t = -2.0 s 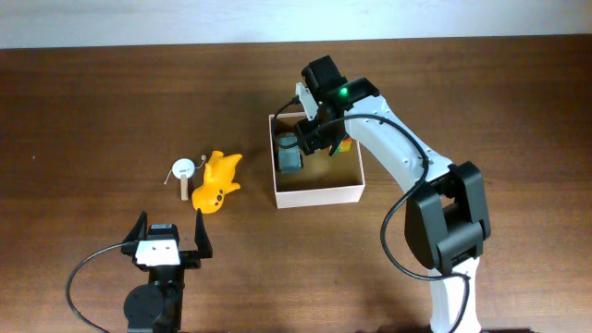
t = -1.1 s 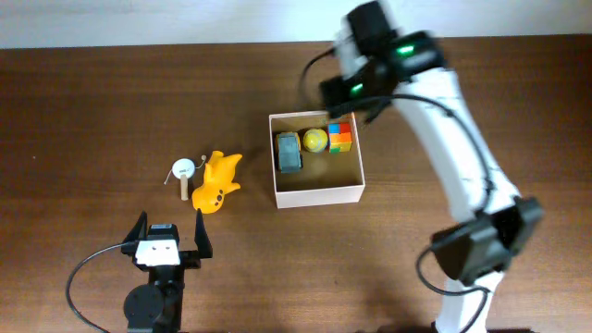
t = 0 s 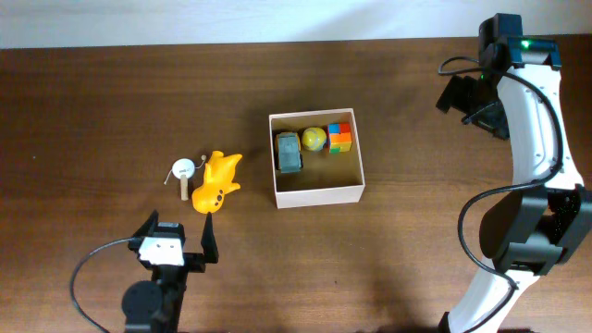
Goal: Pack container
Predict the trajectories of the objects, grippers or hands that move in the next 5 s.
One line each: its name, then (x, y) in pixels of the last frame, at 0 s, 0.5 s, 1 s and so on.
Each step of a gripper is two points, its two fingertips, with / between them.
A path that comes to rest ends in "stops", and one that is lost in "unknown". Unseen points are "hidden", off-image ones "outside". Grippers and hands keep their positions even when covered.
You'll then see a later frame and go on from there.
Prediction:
orange rubber animal toy: (216, 182) (216, 182) (216, 181) (222, 174) (222, 174) (222, 174) (221, 167) (242, 147) (289, 145) (315, 174) (316, 174)
robot's left gripper: (158, 211)/(208, 213) (170, 174)/(217, 177) (200, 194)/(239, 192) (195, 173)/(234, 174) (197, 162)/(215, 163) (202, 166)/(226, 168) (218, 164)/(220, 164) (217, 126)/(217, 126) (300, 154)/(300, 155) (315, 166)/(315, 167) (317, 167)/(317, 167)

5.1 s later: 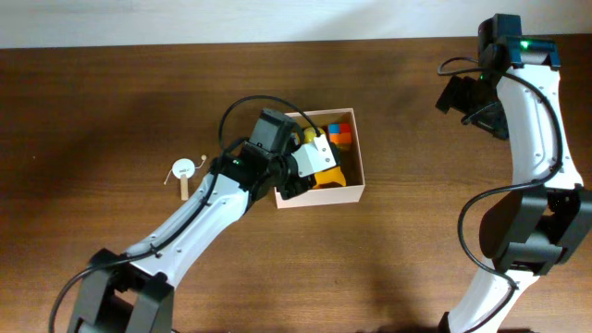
white rattle drum with wooden handle: (184, 174) (184, 174) (184, 174) (184, 174) (184, 174) (184, 174) (184, 174) (184, 172) (196, 164) (225, 140) (265, 110)
robot's left gripper: (316, 168)/(317, 168) (309, 147)/(323, 187) (216, 121)/(260, 141) (161, 155)/(205, 150) (171, 188)/(213, 182) (173, 190)/(214, 183) (167, 192)/(198, 183) (183, 180)/(188, 179) (187, 178)/(192, 176) (229, 140)/(232, 139) (263, 114)/(264, 115)

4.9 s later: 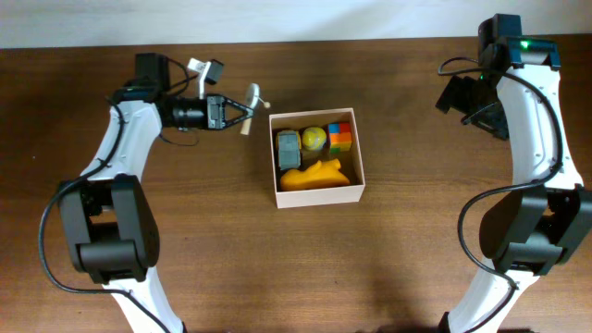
white rattle drum with wooden handle: (251, 105) (323, 129) (343, 145) (339, 154) (344, 167) (347, 172) stops
robot's left gripper: (253, 114)/(254, 114) (321, 138)/(323, 140) (334, 156)/(338, 158) (333, 164)/(337, 166) (332, 168)/(341, 172) (333, 164)/(367, 182) (291, 139)/(328, 149) (211, 101)/(255, 104) (162, 101)/(208, 98) (161, 105)/(207, 103) (125, 80)/(181, 73)

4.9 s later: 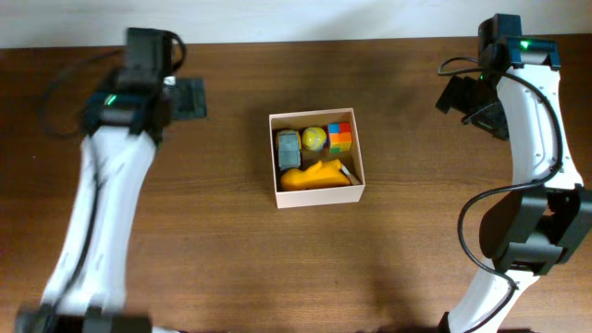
robot's left gripper: (142, 95)/(194, 91) (86, 118)/(148, 104) (142, 178)/(200, 187) (159, 200)/(210, 211) (160, 206)/(210, 216) stops
robot's right gripper: (447, 112)/(489, 133) (447, 112)/(489, 133) (447, 112)/(489, 133) (447, 112)/(489, 133) (447, 112)/(489, 133) (447, 112)/(489, 133) (444, 110)/(487, 131) (466, 71)/(524, 96) (453, 132)/(502, 147) (431, 189)/(474, 192) (415, 201)/(456, 204)

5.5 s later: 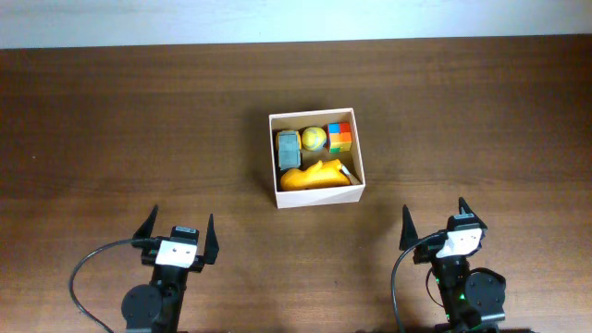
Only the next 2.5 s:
robot's right gripper: (406, 207)/(454, 201) (406, 208)/(455, 200) (406, 208)/(455, 200) (406, 208)/(455, 200) (416, 205)/(466, 201) (417, 205)/(466, 201)

